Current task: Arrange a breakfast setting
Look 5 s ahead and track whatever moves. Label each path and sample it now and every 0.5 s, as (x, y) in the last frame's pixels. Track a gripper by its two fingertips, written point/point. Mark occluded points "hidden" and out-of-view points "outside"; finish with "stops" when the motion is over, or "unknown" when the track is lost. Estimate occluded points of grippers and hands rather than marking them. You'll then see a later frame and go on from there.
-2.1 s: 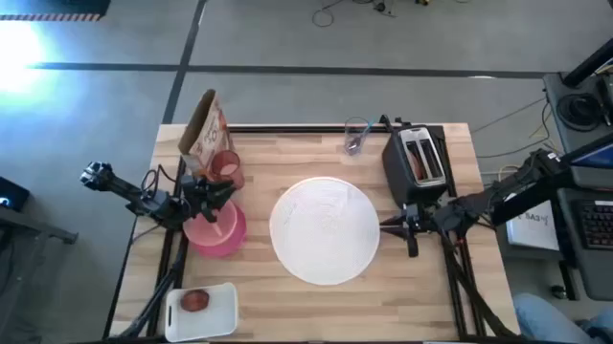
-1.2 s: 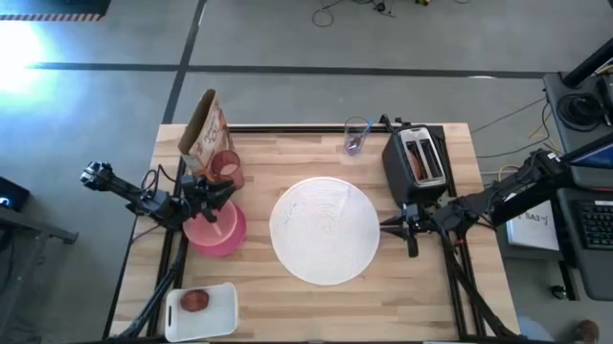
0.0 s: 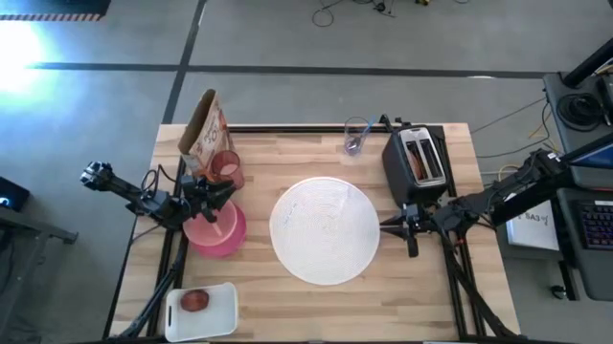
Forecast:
robot's left gripper: (234, 182)/(236, 188) (234, 182)/(236, 188) (234, 182)/(236, 188) (234, 182)/(236, 188) (234, 182)/(236, 188) (234, 182)/(236, 188) (234, 182)/(236, 187) (237, 189)/(237, 195) (241, 197)/(240, 204) (247, 207)/(250, 215) (231, 229)/(234, 238)

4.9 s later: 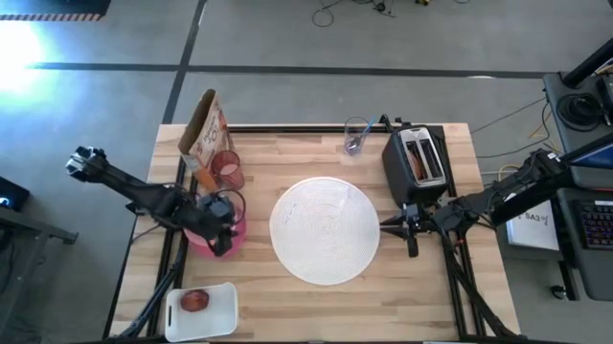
peach translucent bowl: (211, 220) (211, 220) (211, 220) (220, 218) (240, 213) (260, 208) (299, 228) (325, 240) (337, 235) (343, 226) (343, 228)
robot's left gripper: (236, 225)/(239, 234) (225, 231)/(230, 238) (223, 230)/(230, 241) (225, 236)/(226, 239) (233, 240)/(233, 240) (261, 240)/(261, 240) (290, 256)/(290, 256) (310, 264)/(310, 264) (317, 254)/(317, 254) (326, 248)/(325, 248) (331, 247)/(328, 252)

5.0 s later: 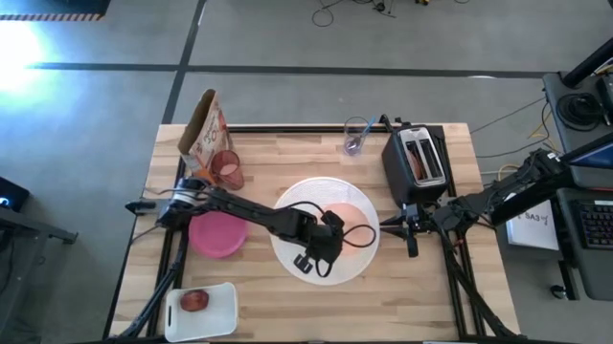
pink plate: (217, 229) (217, 229) (218, 229) (218, 229) (218, 228) (225, 229) (240, 235) (273, 236) (288, 236) (296, 230) (291, 233)
robot's left gripper: (331, 247)/(328, 252) (301, 242)/(297, 248) (251, 245)/(250, 253) (225, 249)/(226, 256) (224, 250)/(226, 257) (232, 256)/(232, 258) (240, 260)/(240, 260) (261, 260)/(261, 260) (266, 258)/(266, 258) (275, 249)/(275, 249) (271, 252)/(271, 252)

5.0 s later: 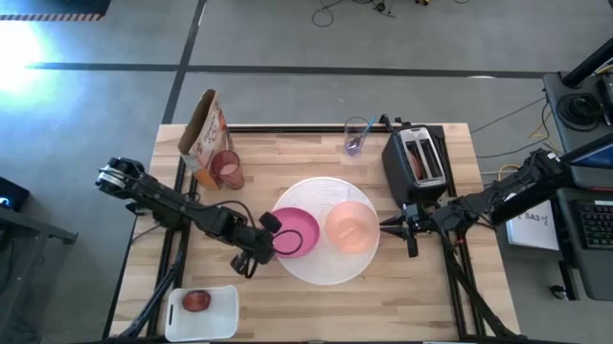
white rectangular tray: (202, 313) (202, 313) (202, 313) (202, 313) (202, 313) (202, 313) (202, 313) (201, 313) (205, 315) (229, 308) (269, 299)
red apple: (196, 301) (196, 301) (196, 301) (196, 301) (196, 301) (196, 301) (196, 301) (196, 301) (200, 300) (225, 293) (265, 285)
robot's left gripper: (271, 252)/(271, 252) (277, 253)/(276, 255) (278, 251)/(276, 258) (263, 254)/(261, 263) (226, 266)/(225, 275) (186, 286)/(186, 296) (180, 286)/(179, 296) (183, 285)/(181, 292) (190, 288)/(190, 288) (218, 283)/(218, 283) (261, 271)/(261, 271)

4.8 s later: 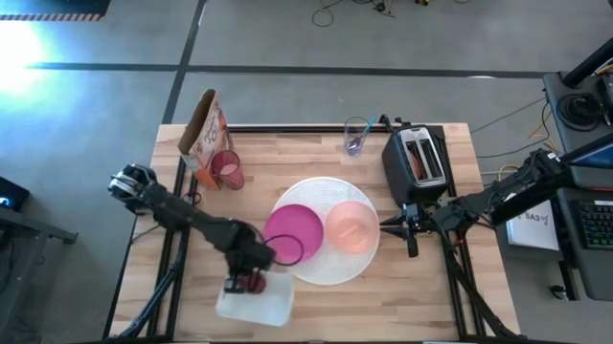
white rectangular tray: (256, 296) (289, 304) (314, 313) (324, 313) (333, 313) stops
red apple: (252, 282) (284, 289) (307, 297) (315, 295) (322, 294) stops
robot's left gripper: (243, 273)/(243, 273) (276, 275)/(276, 275) (300, 284)/(300, 284) (314, 283)/(314, 283) (318, 282)/(318, 282) (316, 276)/(315, 280) (316, 273)/(315, 276) (292, 282)/(291, 285) (283, 289)/(283, 292) stops
robot's right gripper: (380, 228)/(380, 225) (380, 228)/(380, 225) (380, 229)/(380, 225) (380, 227)/(380, 225) (380, 228)/(380, 225) (382, 233)/(382, 230) (382, 244)/(383, 242) (369, 270)/(372, 264) (360, 286)/(363, 278) (353, 291)/(356, 283) (354, 291)/(356, 284)

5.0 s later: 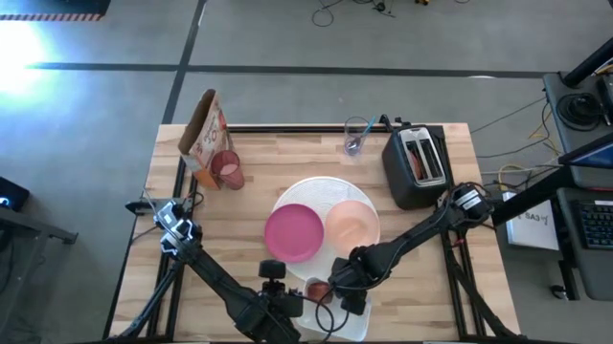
white rectangular tray: (333, 312) (337, 315) (354, 317) (385, 319) (399, 313) (415, 304) stops
red apple: (320, 292) (324, 295) (339, 301) (371, 298) (380, 301) (396, 289) stops
robot's left gripper: (281, 290)/(280, 293) (280, 288)/(280, 291) (282, 285)/(282, 288) (285, 282)/(284, 285) (286, 280)/(285, 283) (287, 279)/(286, 282) (283, 272)/(283, 275) (282, 272)/(282, 275) (284, 269)/(284, 272) (288, 264)/(288, 267) (289, 261)/(289, 264)
robot's right gripper: (354, 291)/(356, 284) (363, 299)/(363, 297) (386, 303)/(386, 303) (420, 315)/(420, 315) (438, 314)/(438, 314) (447, 312)/(447, 312) (448, 319)/(448, 319) (451, 322)/(455, 318) (440, 289)/(442, 281) (422, 277)/(423, 268) (406, 280)/(404, 273)

